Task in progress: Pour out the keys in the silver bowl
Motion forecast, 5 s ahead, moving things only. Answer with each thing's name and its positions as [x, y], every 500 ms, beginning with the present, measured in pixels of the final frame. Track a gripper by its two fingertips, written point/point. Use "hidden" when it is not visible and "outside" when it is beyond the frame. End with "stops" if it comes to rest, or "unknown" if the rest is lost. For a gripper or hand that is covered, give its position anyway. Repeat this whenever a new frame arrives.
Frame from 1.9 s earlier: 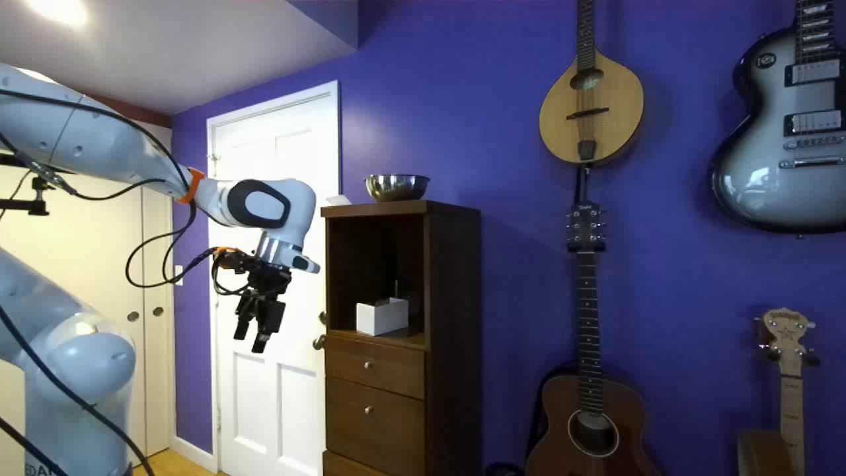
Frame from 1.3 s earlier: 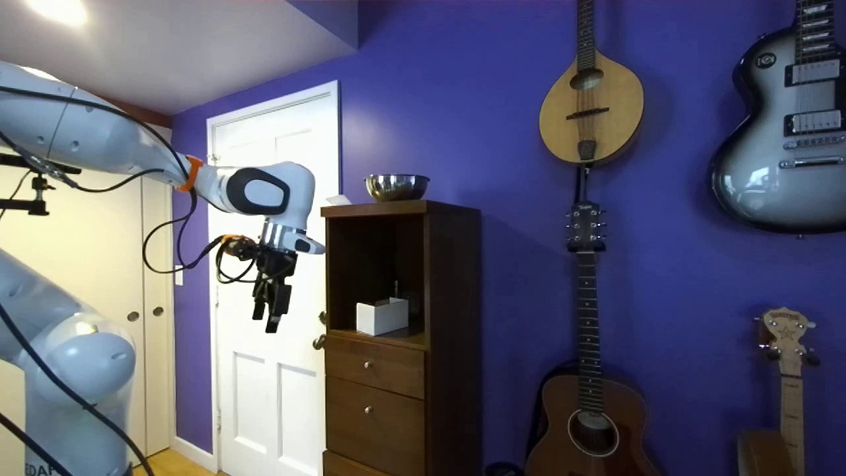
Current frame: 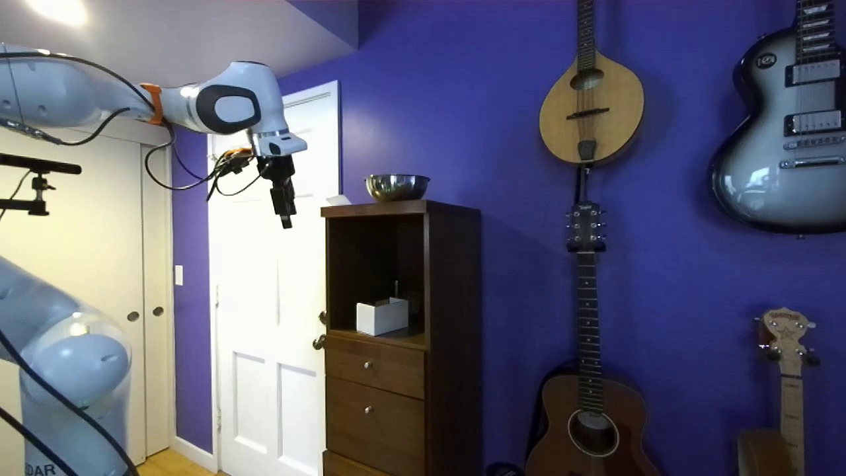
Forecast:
silver bowl: [397, 188] [397, 188] [397, 188] [397, 188] [397, 188] [397, 188] [398, 188] [398, 188] [394, 188] [392, 180] [394, 168]
gripper: [290, 229]/[295, 216] [306, 169]/[316, 154] [320, 162]/[327, 148] [363, 135]/[360, 130] [388, 139]/[383, 137] [393, 167]/[386, 168] [392, 173]/[385, 174] [390, 175]/[384, 174] [391, 188]/[389, 187] [392, 187]/[392, 186] [403, 173]/[403, 173]

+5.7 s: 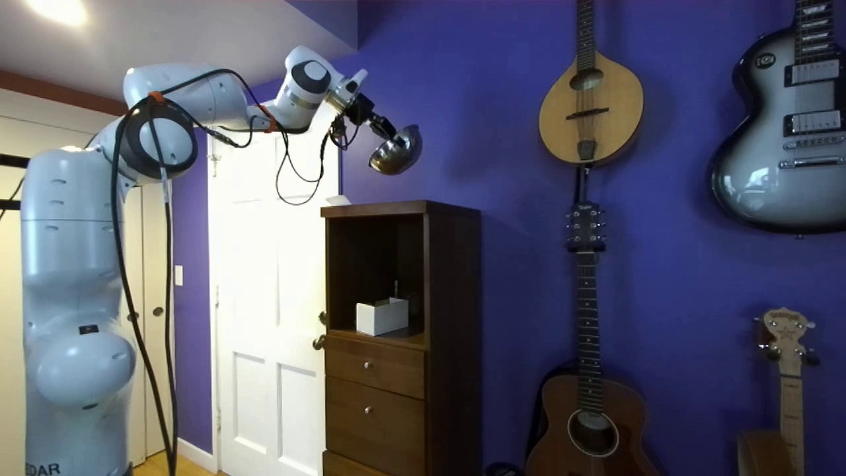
silver bowl: [397, 151] [396, 157] [395, 163] [399, 150] [403, 137] [403, 132] [396, 143] [388, 155] [395, 169] [402, 183] [397, 185]
gripper: [404, 144]/[404, 144] [399, 149]/[399, 149] [397, 142]/[397, 143] [400, 96]/[400, 98] [424, 88]/[424, 89] [404, 110]/[404, 111] [373, 128]/[372, 129] [376, 142]/[376, 142] [397, 166]/[398, 166] [398, 181]/[399, 181] [393, 184]/[393, 183]

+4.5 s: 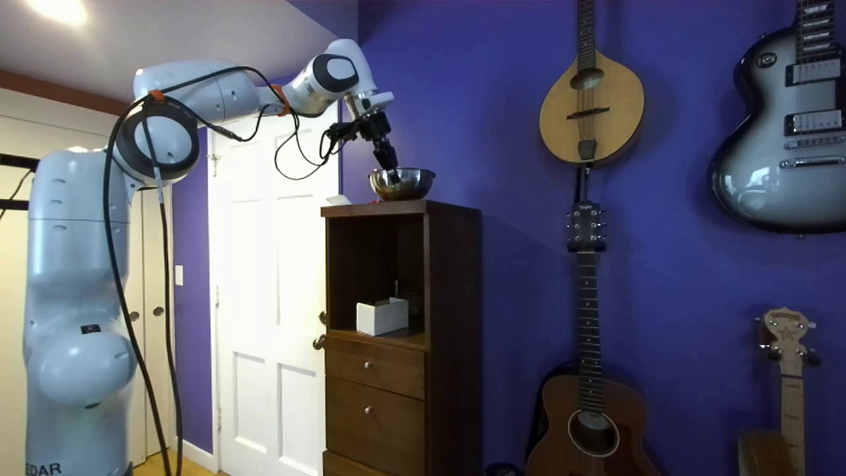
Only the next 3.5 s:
gripper: [398, 182]/[399, 182] [392, 183]/[393, 183] [396, 182]/[396, 181] [398, 187]/[399, 187] [402, 190]/[403, 190] [403, 182]/[406, 178] [385, 133]/[384, 134] [358, 127]/[347, 132]

